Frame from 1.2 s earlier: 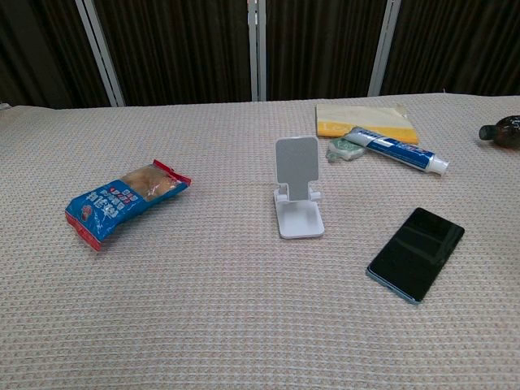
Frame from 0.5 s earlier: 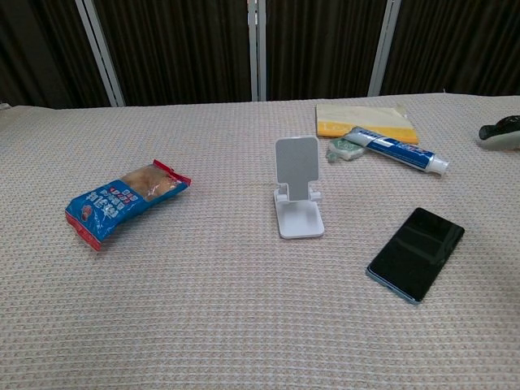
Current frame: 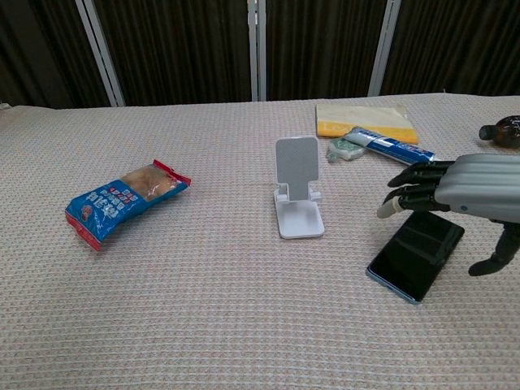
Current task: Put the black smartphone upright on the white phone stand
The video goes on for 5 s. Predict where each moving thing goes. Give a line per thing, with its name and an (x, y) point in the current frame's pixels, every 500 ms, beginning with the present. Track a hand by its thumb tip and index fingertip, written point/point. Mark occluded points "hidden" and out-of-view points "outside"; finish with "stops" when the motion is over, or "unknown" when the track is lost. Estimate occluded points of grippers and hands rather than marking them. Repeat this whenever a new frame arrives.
black smartphone: (416, 254) (416, 254) (423, 257) (427, 236) (397, 163) (349, 73) (311, 99) (310, 129) (306, 137) (297, 140) (293, 141)
silver robot hand: (470, 271)/(378, 214) (457, 281)/(373, 237) (451, 284)/(381, 250) (448, 263)/(385, 230) (422, 192)/(353, 167) (379, 104)/(301, 97) (341, 142)/(276, 146) (338, 169)/(277, 171) (333, 176)/(273, 177) (327, 177)/(263, 179) (331, 174)/(258, 177)

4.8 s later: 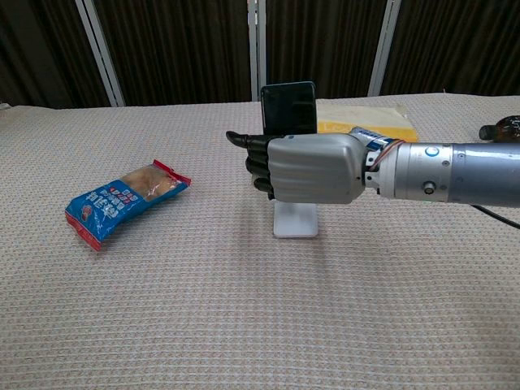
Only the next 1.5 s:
silver robot hand: (327, 177)/(258, 180) (337, 169)/(259, 171) (375, 146)/(294, 124) (518, 69)/(457, 28)

